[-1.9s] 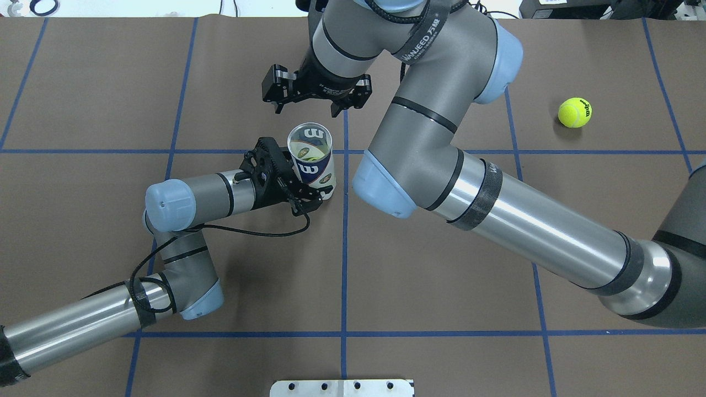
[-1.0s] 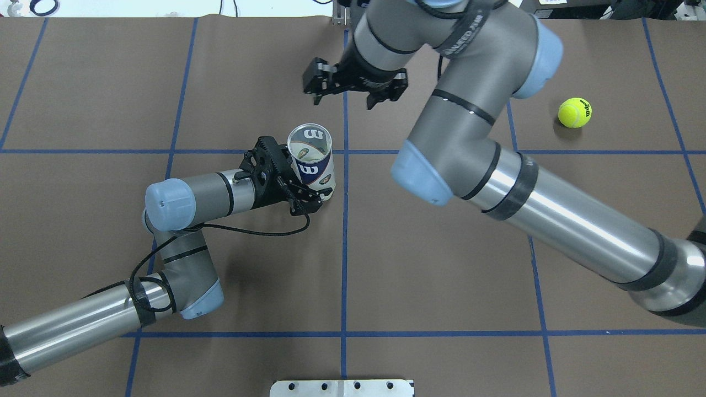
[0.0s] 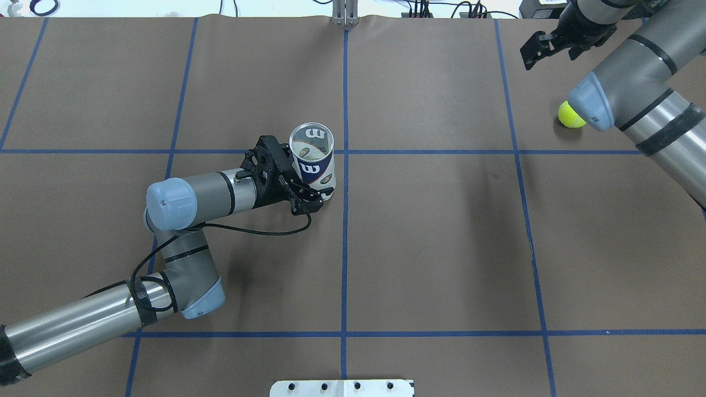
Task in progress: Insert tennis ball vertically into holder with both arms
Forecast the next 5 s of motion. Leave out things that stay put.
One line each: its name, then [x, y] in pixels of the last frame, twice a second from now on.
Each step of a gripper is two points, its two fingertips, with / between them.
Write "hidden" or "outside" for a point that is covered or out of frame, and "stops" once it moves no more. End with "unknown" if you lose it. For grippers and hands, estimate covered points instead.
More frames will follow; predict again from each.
yellow tennis ball: [575, 112] [575, 112] [575, 112] [575, 112] [575, 110] [560, 77] [498, 30] [395, 45] [362, 74] [330, 103] [309, 122]
robot's right gripper: [528, 67]/[569, 57] [558, 81]/[594, 71] [559, 104]/[594, 93] [558, 118]/[593, 106] [561, 120]/[587, 111] [556, 83]/[581, 76] [485, 29]/[512, 28] [372, 48]/[405, 52] [318, 100]/[353, 100] [292, 120]/[329, 119] [289, 124]/[326, 122]

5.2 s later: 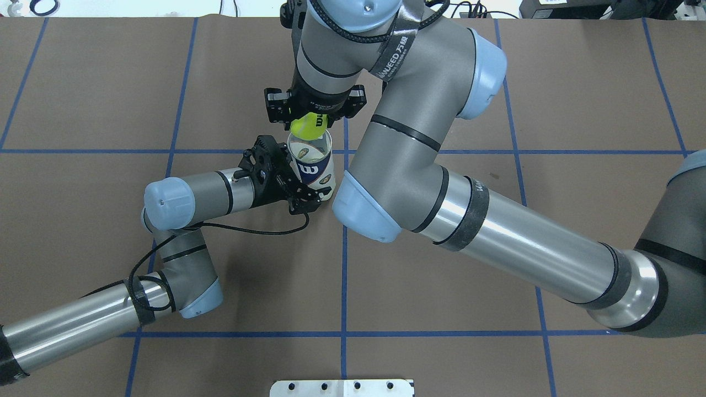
yellow tennis ball: [309, 122] [311, 146] [316, 159] stops
robot's left gripper: [309, 155]/[329, 188] [309, 155]/[328, 188] [308, 155]/[328, 188] [307, 156]/[326, 188] [298, 158]/[318, 190] [269, 160]/[288, 194] [216, 96]/[243, 128] [148, 70]/[187, 93] [81, 66]/[125, 86] outside/[20, 57] outside
robot's right gripper: [289, 125]/[325, 123] [281, 128]/[332, 124] [279, 128]/[331, 125] [279, 128]/[331, 124] [280, 127]/[334, 124] [302, 102]/[357, 102] [417, 75]/[467, 77] [542, 63]/[590, 65] [598, 81]/[647, 82] [645, 91]/[695, 89] outside

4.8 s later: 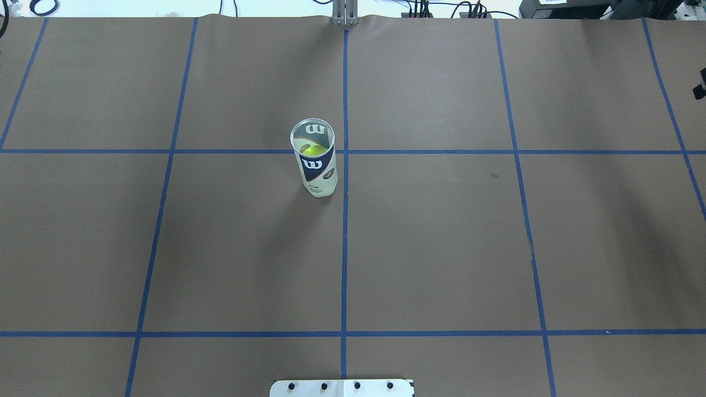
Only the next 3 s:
robot's right gripper: [699, 96]/outside outside outside outside stops

